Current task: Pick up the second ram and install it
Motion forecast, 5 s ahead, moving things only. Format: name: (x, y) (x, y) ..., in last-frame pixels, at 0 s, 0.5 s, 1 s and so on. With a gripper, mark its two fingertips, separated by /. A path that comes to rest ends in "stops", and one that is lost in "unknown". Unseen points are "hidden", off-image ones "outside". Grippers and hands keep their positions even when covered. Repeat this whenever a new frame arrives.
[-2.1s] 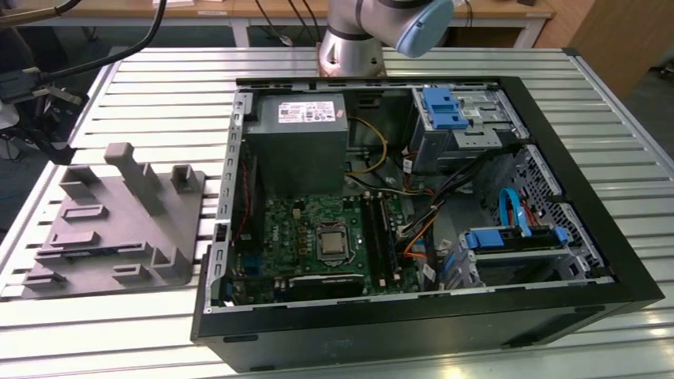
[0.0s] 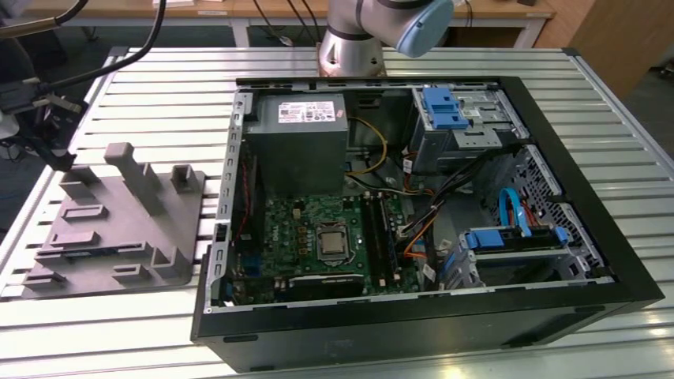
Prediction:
gripper: (65, 178)/(65, 178) (65, 180)/(65, 180) (65, 181)/(65, 181) (65, 183)/(65, 183) (66, 184)/(65, 184) (65, 188)/(65, 188) (63, 197)/(63, 197) (65, 205)/(64, 205) (68, 211)/(68, 211) (70, 215)/(70, 215) (72, 219)/(72, 219)

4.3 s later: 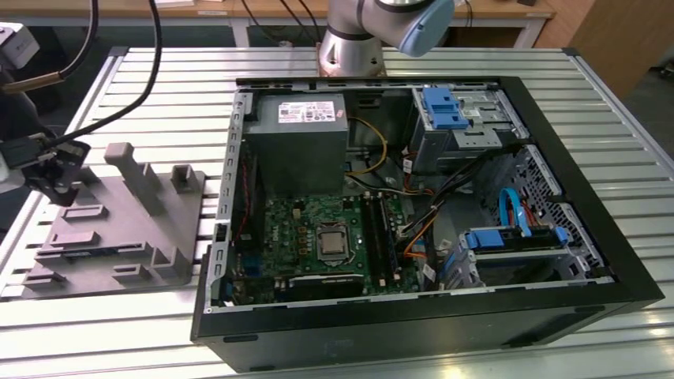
gripper: (69, 213)/(69, 213) (71, 218)/(71, 218) (73, 221)/(72, 221) (74, 223)/(73, 223) (75, 226)/(74, 226) (76, 229)/(76, 229) (77, 231)/(76, 231) (77, 233)/(77, 233) (78, 235)/(78, 235) stops

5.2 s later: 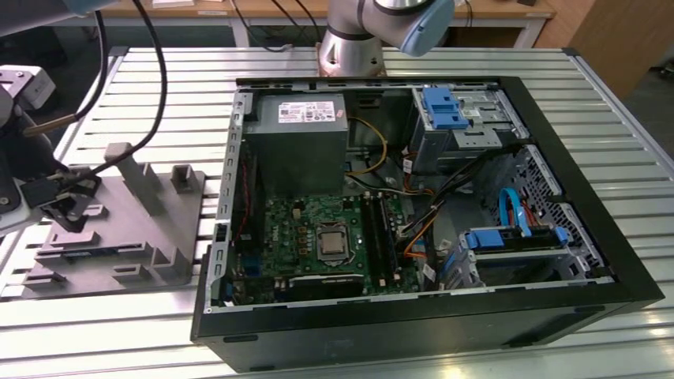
gripper: (81, 239)/(80, 239) (81, 241)/(81, 241) (82, 242)/(82, 242) (84, 245)/(84, 245) (85, 250)/(85, 250) (89, 253)/(89, 253) stops

